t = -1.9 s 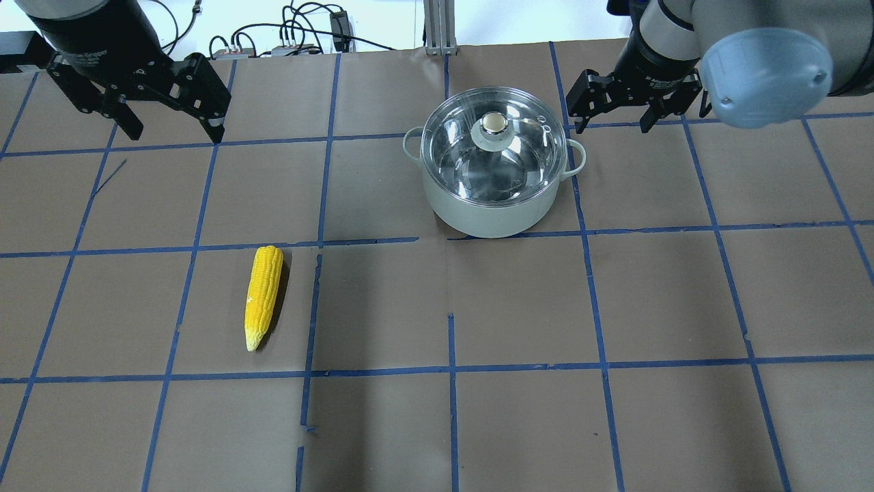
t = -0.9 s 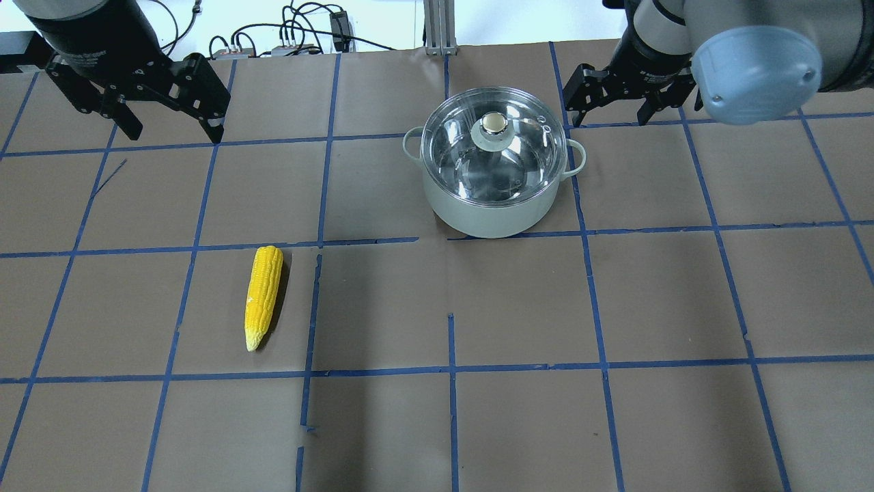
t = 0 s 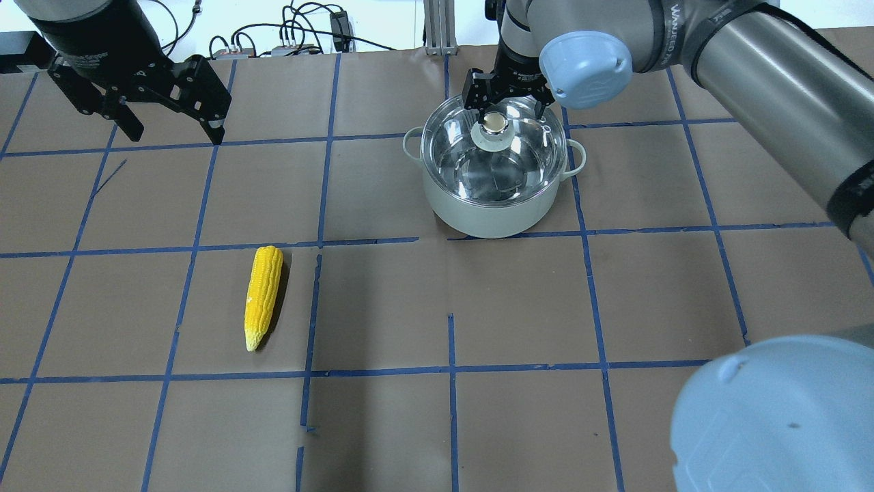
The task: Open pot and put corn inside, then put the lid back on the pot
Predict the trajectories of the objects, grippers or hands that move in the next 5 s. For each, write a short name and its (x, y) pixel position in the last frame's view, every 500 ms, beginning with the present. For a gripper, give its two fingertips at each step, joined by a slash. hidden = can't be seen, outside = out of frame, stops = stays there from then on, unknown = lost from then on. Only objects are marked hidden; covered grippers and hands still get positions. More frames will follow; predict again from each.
glass pot lid: (493, 144) (493, 144) (493, 144) (497, 143) (501, 142) (511, 141) (562, 139) (608, 144) (629, 153) (626, 158) (622, 161)
robot's left gripper: (142, 136)/(217, 139) (142, 136)/(217, 139) (141, 136)/(216, 139) (141, 136)/(216, 139) (140, 136)/(216, 139) (138, 135)/(214, 138) (145, 148)/(217, 152) (191, 197)/(246, 203) (214, 250)/(261, 254) (245, 276)/(288, 278) (256, 277)/(278, 278)
robot's right gripper: (482, 119)/(535, 116) (475, 127)/(526, 123) (463, 122)/(515, 116) (468, 126)/(515, 120) (483, 132)/(511, 128) (494, 121)/(524, 117) (538, 110)/(571, 106) (599, 125)/(633, 122) (617, 138)/(651, 134) (614, 143)/(647, 140) (608, 144)/(641, 141)

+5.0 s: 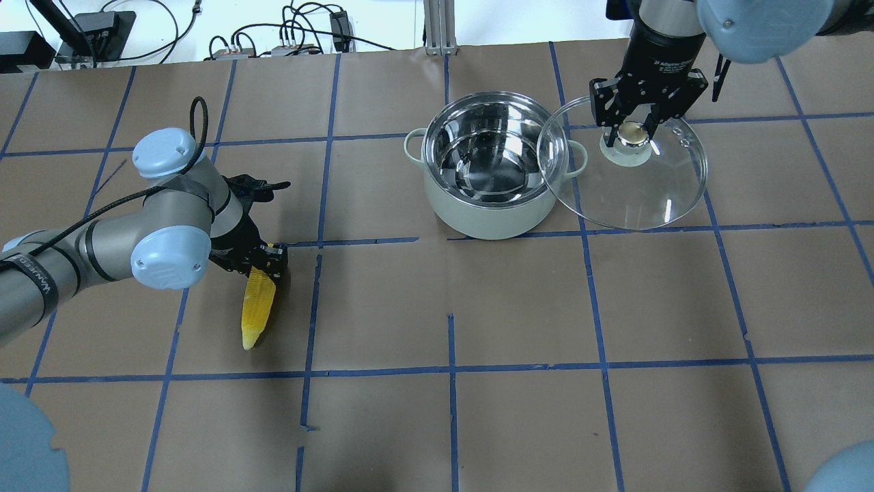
glass pot lid: (621, 161) (623, 161) (633, 161) (653, 158) (665, 157) (657, 155) (623, 148) (537, 134) (499, 135) (489, 141) (491, 144)
yellow corn cob: (258, 298) (271, 267) (326, 199) (399, 147) (473, 131) (491, 148) (504, 160) stops
robot's left gripper: (256, 276)/(278, 278) (271, 236)/(292, 237) (334, 166)/(349, 167) (414, 104)/(430, 104) (464, 108)/(479, 108) (450, 110)/(492, 110) (372, 75)/(425, 74) (241, 79)/(302, 83) (177, 144)/(247, 149) (183, 143)/(253, 148) (166, 165)/(238, 165)
robot's right gripper: (608, 144)/(641, 141) (612, 144)/(644, 141) (621, 144)/(654, 141) (644, 139)/(677, 136) (653, 141)/(686, 139) (652, 143)/(685, 141) (608, 129)/(642, 128) (518, 112)/(550, 109) (480, 114)/(510, 110) (473, 122)/(501, 118) (474, 128)/(502, 124)

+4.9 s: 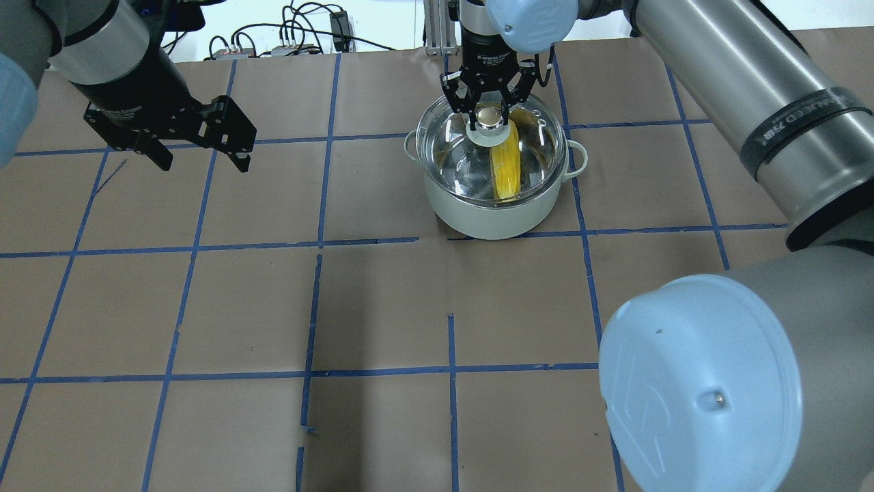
robot's left gripper: (173, 162)/(244, 164) (155, 161)/(227, 159) (155, 159)/(227, 157) (155, 160)/(226, 158) (155, 163)/(226, 161) (155, 165)/(227, 163) (155, 166)/(227, 165) (156, 168)/(227, 166) (156, 169)/(228, 168) (160, 174)/(231, 173) (160, 178)/(232, 177)
robot's right gripper: (473, 127)/(502, 123) (476, 130)/(504, 126) (476, 131)/(504, 127) (477, 133)/(505, 128) (481, 133)/(509, 129) (477, 128)/(517, 122) (505, 108)/(560, 100) (582, 135)/(641, 129) (590, 123)/(651, 118) stops

